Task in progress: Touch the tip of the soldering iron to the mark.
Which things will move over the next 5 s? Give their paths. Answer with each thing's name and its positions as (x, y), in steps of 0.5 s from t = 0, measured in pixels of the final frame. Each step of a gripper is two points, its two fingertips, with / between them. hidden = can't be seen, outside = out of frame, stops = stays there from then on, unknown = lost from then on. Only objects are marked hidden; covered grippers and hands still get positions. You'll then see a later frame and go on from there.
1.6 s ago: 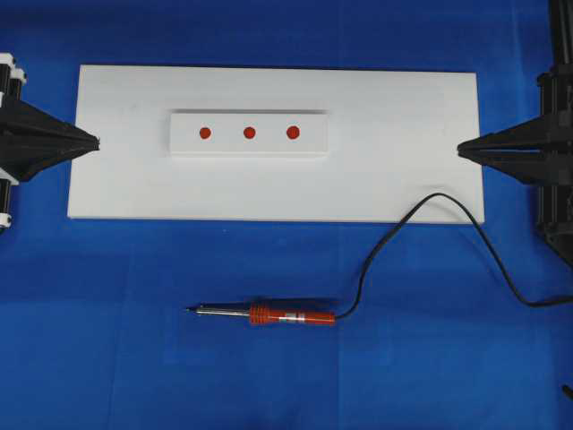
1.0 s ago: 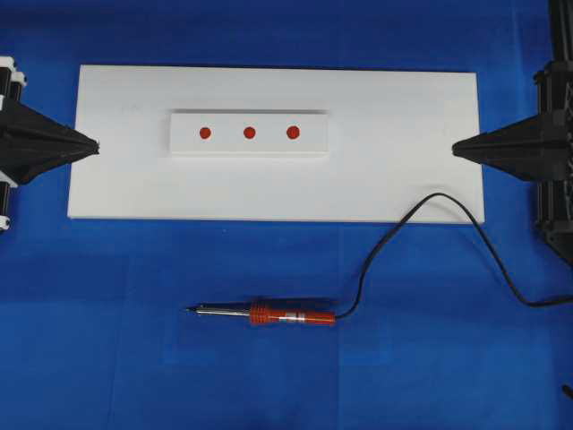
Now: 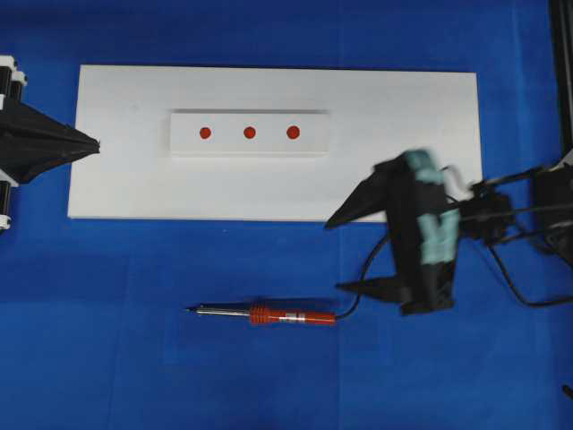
red soldering iron: (262, 314) (262, 314) (262, 314) (265, 312) (269, 309) (273, 306) (273, 283) (285, 167) (297, 102) (300, 101) (314, 113)
robot's right gripper: (346, 291)/(338, 223) (301, 327)/(304, 267) (285, 349)/(290, 292) (278, 339)/(281, 313) (281, 327)/(281, 320) (291, 315)/(293, 306) (290, 291)/(292, 283) (297, 173)/(299, 164) (308, 99)/(310, 91) (302, 103)/(304, 95) (332, 119)/(333, 111)

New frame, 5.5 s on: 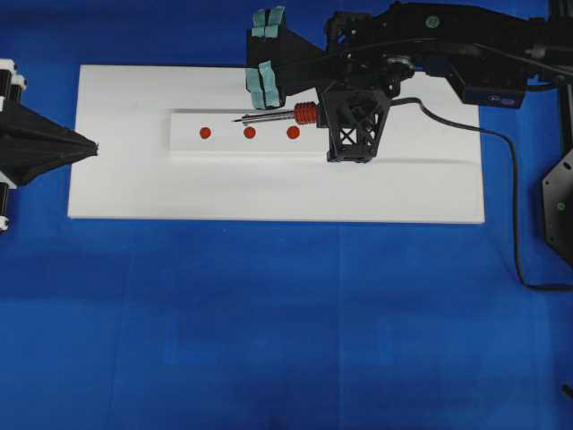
red soldering iron: (312, 113) (302, 117) (294, 120) (286, 123) (278, 125) (278, 125) (277, 122) (281, 104) (286, 91) (311, 97) (332, 103)
robot's right gripper: (331, 118)/(332, 110) (318, 123)/(319, 115) (295, 130)/(296, 123) (292, 132)/(292, 125) (292, 132)/(293, 125) (292, 132)/(293, 124) (292, 132)/(293, 125) (293, 108)/(294, 100) (299, 97)/(300, 88) (318, 102)/(319, 94) (355, 113)/(356, 104)

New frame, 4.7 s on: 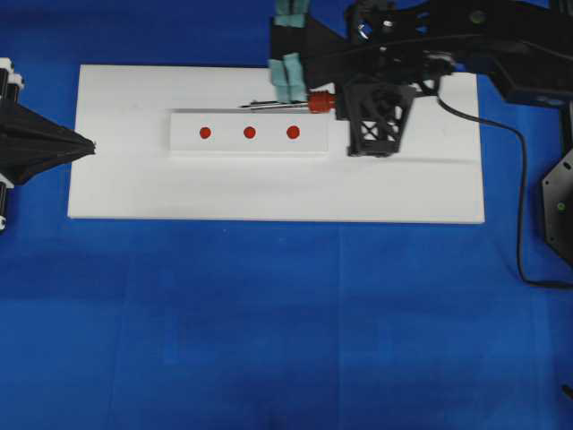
red soldering iron: (327, 101) (335, 104) (336, 107) (325, 120) (320, 127) (321, 126) (323, 126) (324, 126) (327, 116) (329, 103) (334, 91)
robot's right gripper: (341, 109)/(342, 100) (352, 113)/(353, 104) (352, 112)/(353, 104) (333, 129)/(334, 122) (334, 134)/(335, 127) (334, 133)/(335, 126) (338, 134)/(339, 126) (338, 133)/(339, 126) (332, 129)/(333, 122) (344, 101)/(345, 93) (347, 98)/(348, 89)

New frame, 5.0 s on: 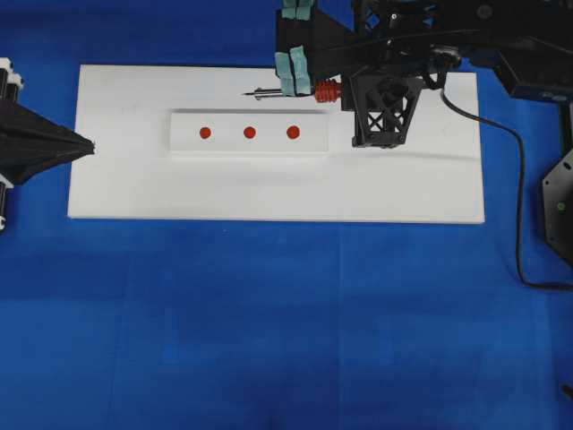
red soldering iron: (332, 90) (359, 97) (383, 103) (385, 109) (370, 125) (367, 133) (367, 133) (368, 130) (368, 129) (368, 128) (371, 119)
robot's right gripper: (347, 97)/(348, 89) (355, 100)/(356, 91) (402, 111)/(403, 102) (401, 117)/(402, 109) (383, 133)/(384, 125) (382, 140)/(383, 133) (382, 140)/(383, 132) (383, 136)/(384, 129) (383, 136)/(384, 129) (383, 136)/(384, 129) (385, 126)/(386, 119)

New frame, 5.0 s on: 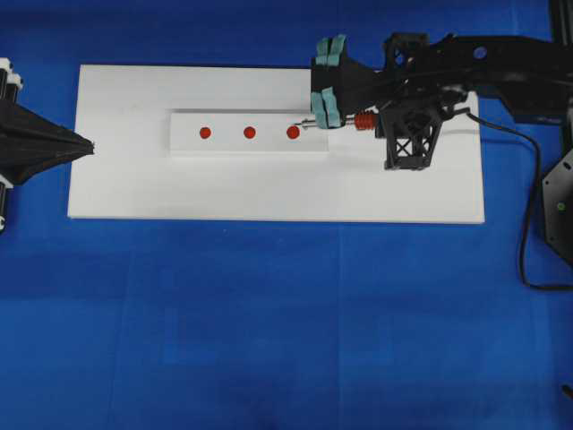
red soldering iron: (371, 120) (374, 109) (377, 98) (371, 144) (374, 233) (355, 278) (297, 279) (259, 282) (255, 292) (259, 302) (258, 304)
robot's right gripper: (385, 128)/(386, 120) (396, 95)/(397, 87) (397, 91)/(399, 82) (385, 147)/(387, 139) (388, 239)/(390, 230) (383, 291)/(385, 282) (310, 286)/(312, 277) (277, 289)/(278, 280) (266, 299)/(268, 291) (276, 310)/(276, 302) (274, 313)/(275, 306)

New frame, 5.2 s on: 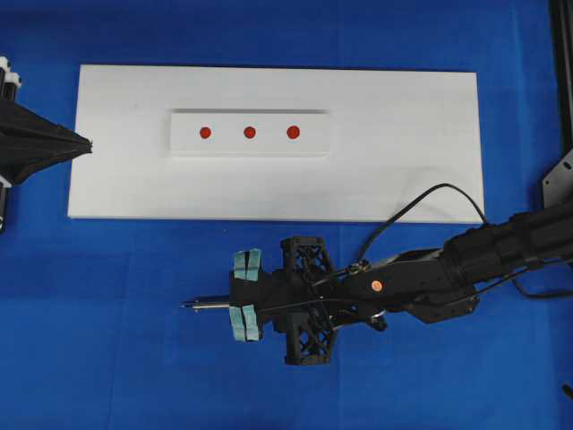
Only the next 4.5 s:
robot's right gripper: (274, 313)/(275, 305) (276, 339)/(281, 281) (286, 312)/(295, 251) (298, 292)/(311, 223) (294, 252)/(307, 184) (287, 176)/(302, 110) (336, 170)/(351, 100) (439, 160)/(450, 86) (493, 170)/(500, 100) (495, 173)/(502, 106)

